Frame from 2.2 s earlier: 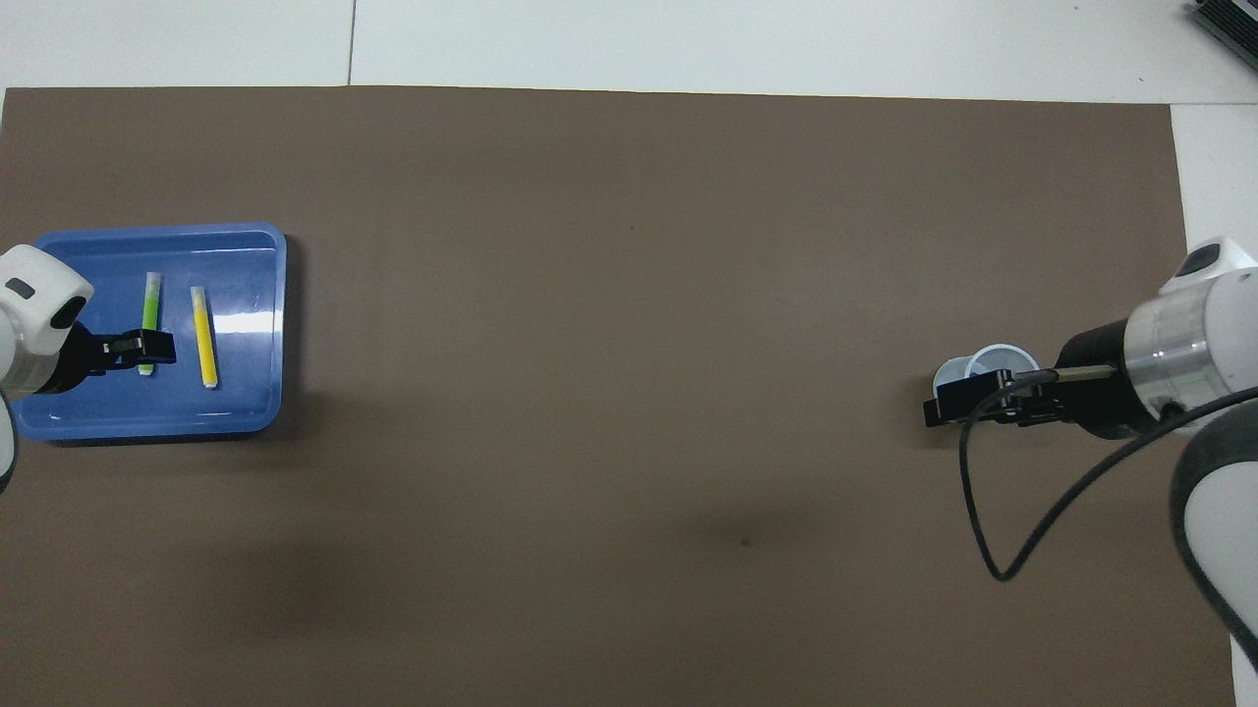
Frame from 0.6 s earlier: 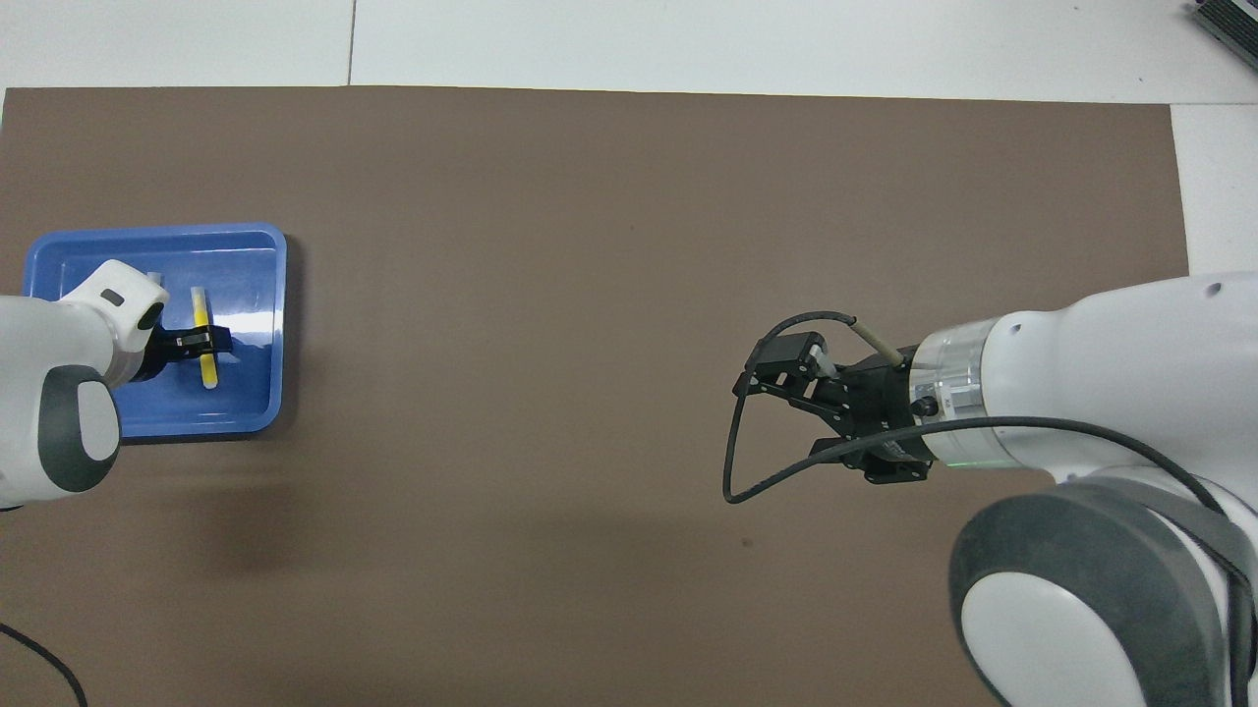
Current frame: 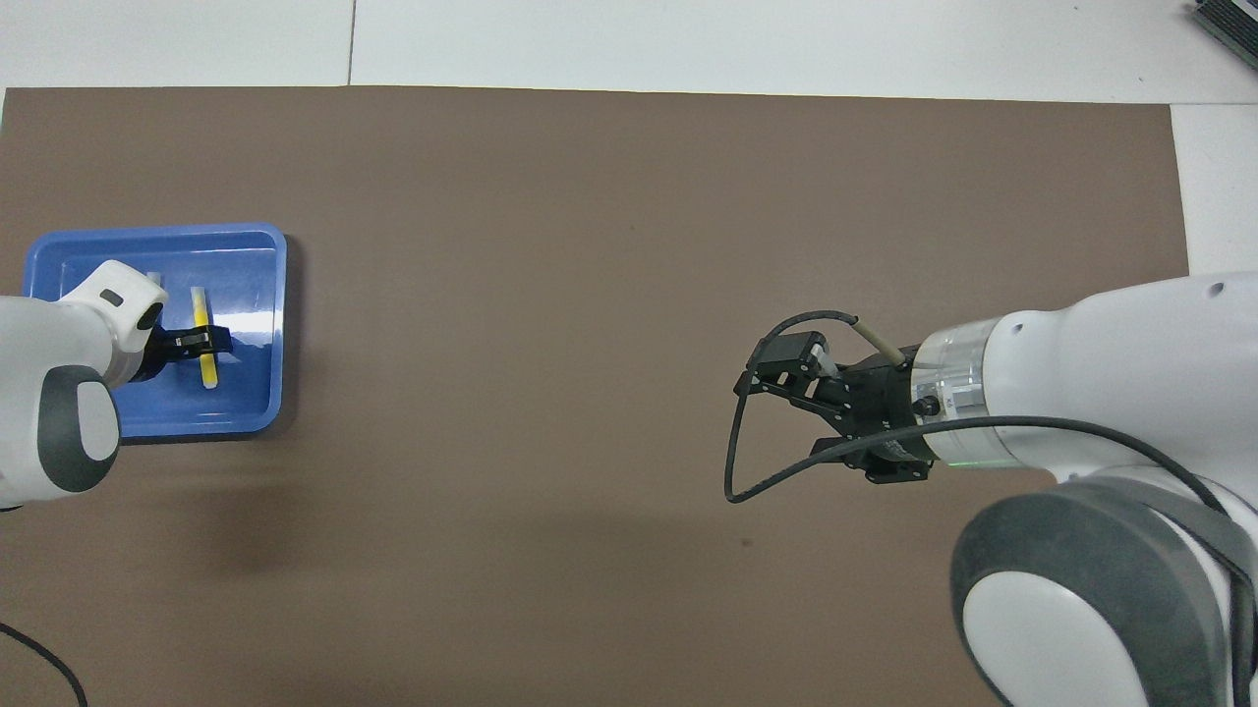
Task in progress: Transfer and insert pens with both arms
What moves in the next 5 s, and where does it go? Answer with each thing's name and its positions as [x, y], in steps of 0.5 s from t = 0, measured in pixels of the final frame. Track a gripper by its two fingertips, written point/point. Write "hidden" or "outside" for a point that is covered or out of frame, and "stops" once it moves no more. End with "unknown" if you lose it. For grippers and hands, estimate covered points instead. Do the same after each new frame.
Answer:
robot's left gripper: [224, 339]/[175, 350] [226, 327]/[178, 337] [225, 319]/[181, 328] [223, 321]/[185, 328] [217, 321]/[195, 325] [212, 321]/[199, 324] [212, 322]/[199, 324] [211, 322]/[199, 324] [211, 322]/[198, 325] [211, 326]/[198, 329] [197, 330]/[184, 332]

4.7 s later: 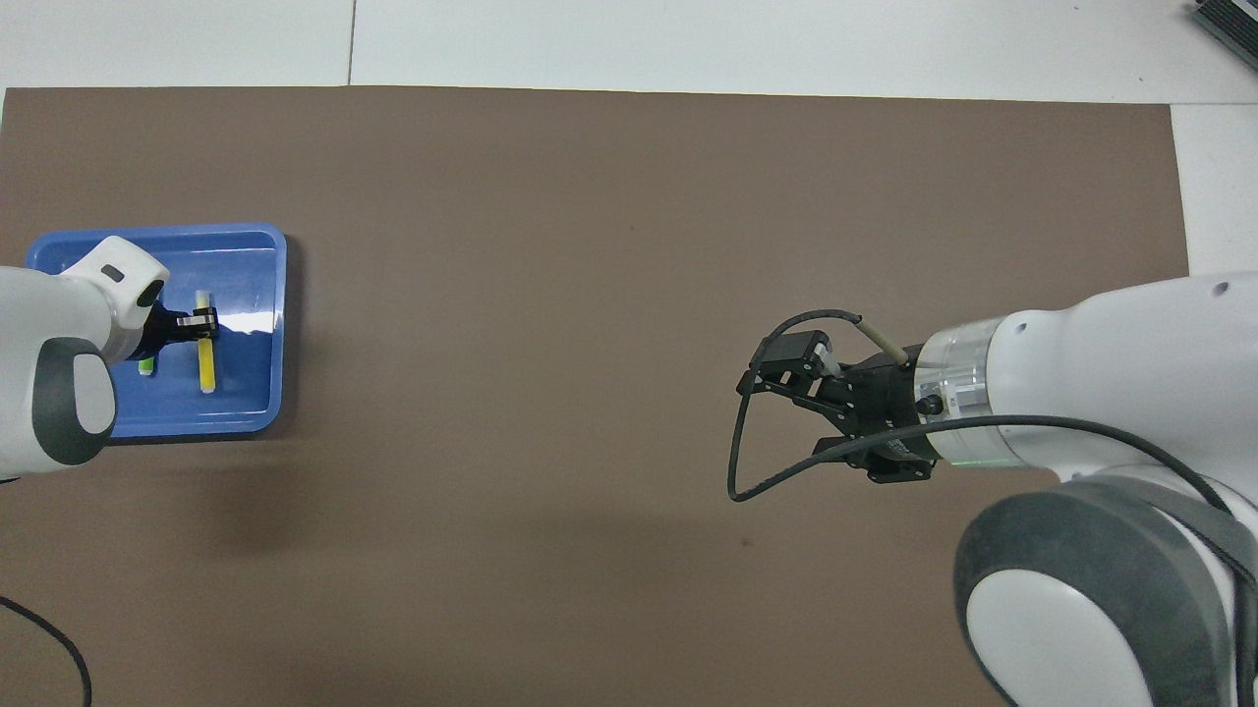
yellow pen: [204, 342] [185, 349] [174, 361] [176, 385] [180, 411] [186, 417] [205, 416] [241, 410] [318, 423] [389, 447] [446, 469]
robot's left gripper: [208, 328]/[195, 330] [192, 332]/[178, 335] [181, 344]/[166, 346] [165, 368]/[149, 371] [184, 392]/[166, 397] [198, 394]/[181, 403] [206, 389]/[194, 403] [235, 388]/[229, 406] [324, 409]/[321, 428] [384, 435]/[382, 455] [431, 455]/[432, 475]
robot's right gripper: [819, 445]/[749, 383] [819, 445]/[749, 384] [818, 446]/[750, 383] [819, 446]/[750, 383] [819, 446]/[750, 383] [819, 446]/[750, 383] [819, 446]/[750, 383] [819, 446]/[750, 384] [815, 448]/[746, 386] [761, 463]/[690, 403] [681, 495]/[607, 433]

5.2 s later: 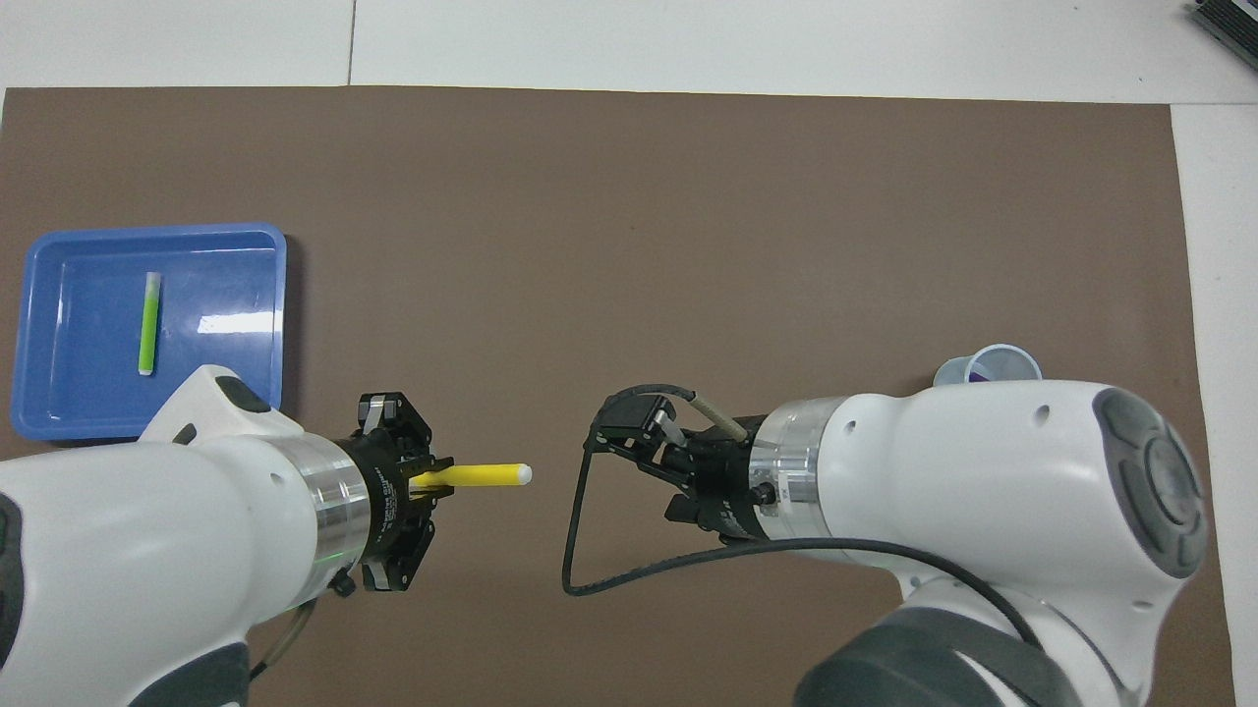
yellow pen: [464, 475] [468, 482] [474, 491] [481, 505] [485, 511] stops
robot's left gripper: [442, 461]/[443, 482] [442, 464]/[443, 485] [458, 479]/[458, 500] [463, 488]/[464, 510] [462, 494]/[463, 515] stops
robot's right gripper: [672, 504]/[597, 441] [644, 510]/[570, 443] [602, 509]/[526, 441] [567, 524]/[496, 461] [569, 519]/[502, 457] [563, 510]/[504, 454] [550, 499]/[512, 463] [544, 515]/[498, 473] [536, 511]/[504, 483] [523, 528]/[489, 499] [524, 526]/[491, 499]

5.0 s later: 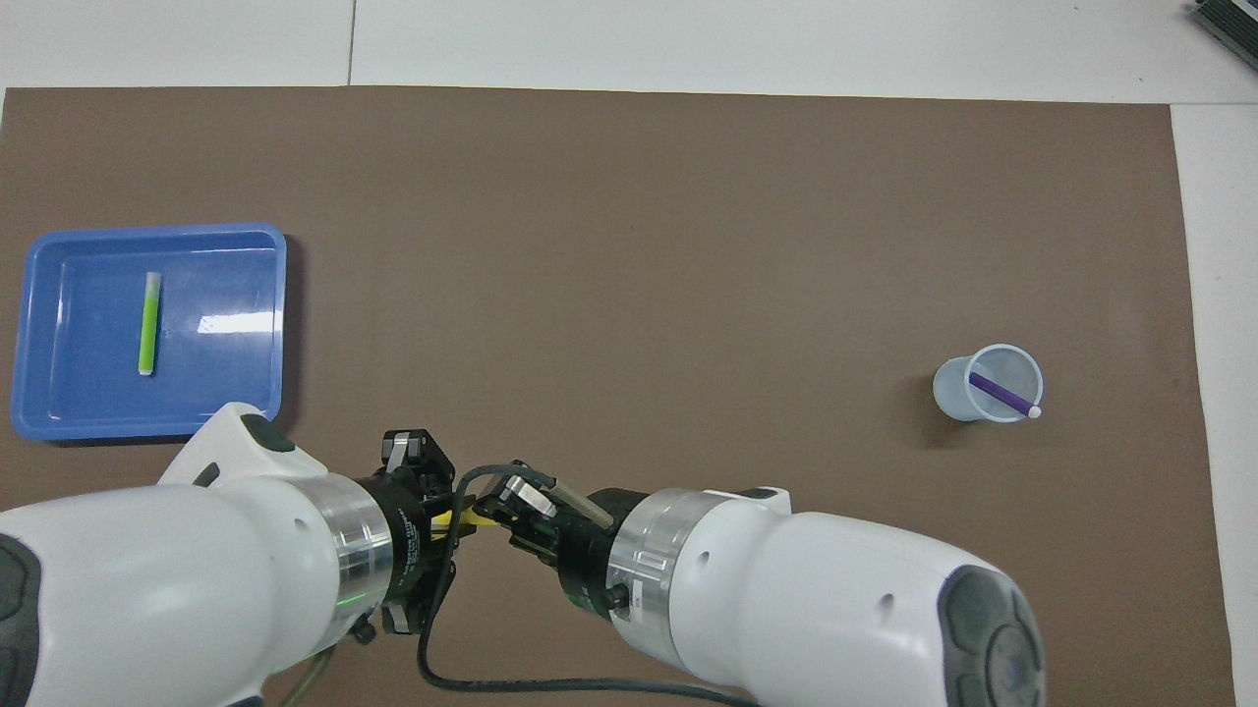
yellow pen: [484, 517] [484, 517] [484, 517] [485, 517] [485, 517] [486, 516] [502, 513] [556, 511] [667, 500] [774, 477] hidden
robot's left gripper: [464, 499]/[464, 520] [464, 499]/[465, 520] [464, 499]/[465, 520] [466, 500]/[467, 521] [466, 500]/[467, 521] [468, 497]/[469, 528] [468, 475]/[469, 558] [477, 469]/[465, 584] [427, 481]/[344, 556] [174, 452]/[66, 480] [29, 466]/outside
robot's right gripper: [524, 527]/[490, 499] [531, 520]/[499, 493] [530, 515]/[506, 494] [525, 511]/[507, 496] [525, 511]/[507, 496] [526, 510]/[508, 494] [532, 505]/[514, 491] [586, 501]/[566, 492] [687, 483]/[666, 480] [816, 448]/[795, 451] [925, 408]/[905, 420]

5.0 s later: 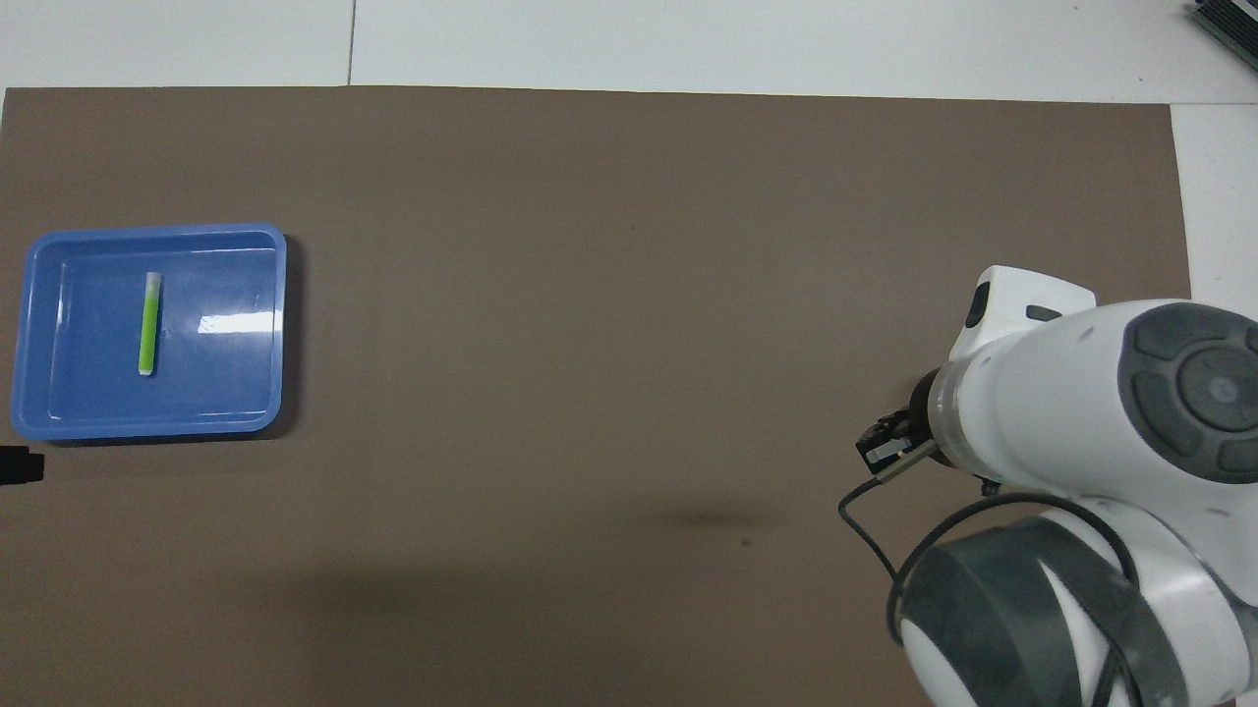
yellow pen: hidden hidden [1004, 359] [1006, 367] [999, 382] [991, 397] stops
robot's left gripper: [31, 466]/outside [40, 462]/outside [57, 445]/outside [67, 415]/outside [100, 382]/[18, 389] [124, 356]/[49, 363] [130, 344]/[61, 351] [145, 331]/[85, 338] [132, 312]/[70, 317] [153, 303]/[95, 310] [162, 301]/[104, 309]
robot's right gripper: [913, 413]/[893, 423] [1016, 338]/[999, 354] [1014, 323]/[999, 339] [1020, 336]/[1006, 351] [1008, 345]/[995, 359] [1067, 332]/[1012, 389] [1126, 352]/[1055, 418] [1083, 394]/[998, 440] [1017, 431]/[925, 433] [1005, 422]/[916, 419] [1005, 423]/[916, 419]

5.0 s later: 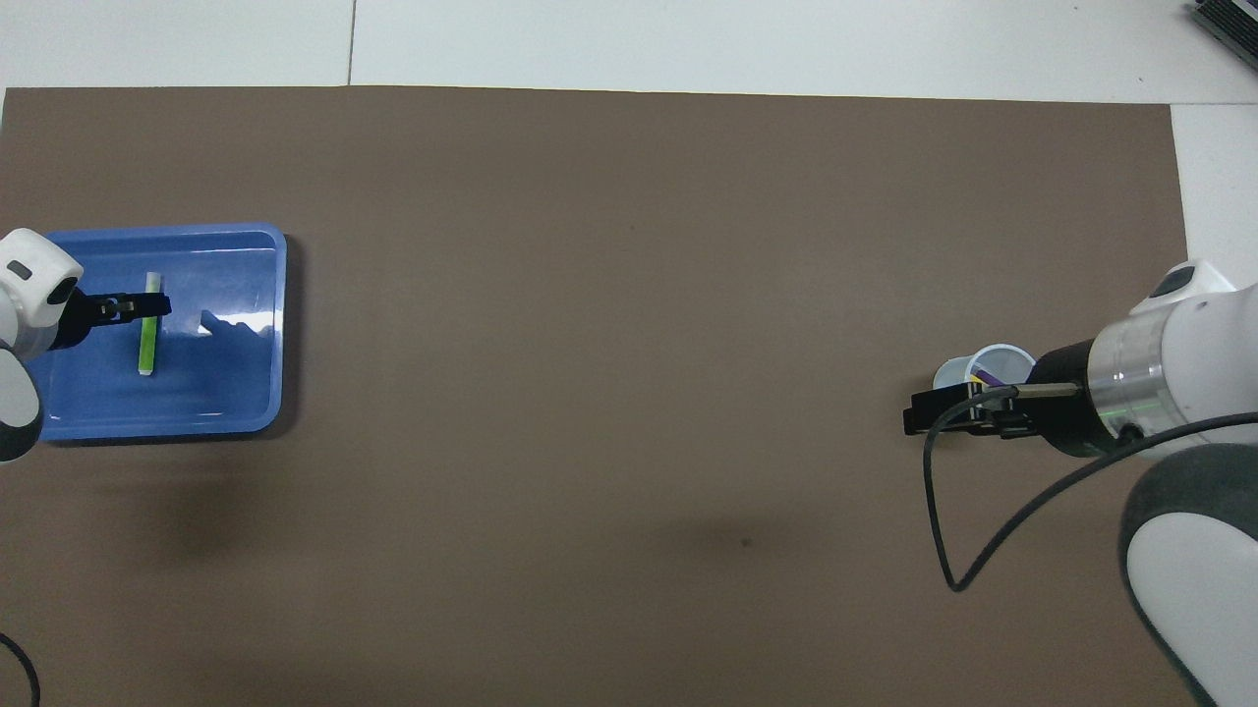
robot's left gripper: [161, 301]/[103, 309] [170, 302]/[115, 309] [176, 303]/[122, 311] [175, 304]/[128, 312] [167, 303]/[132, 309] [157, 304]/[139, 307] stops

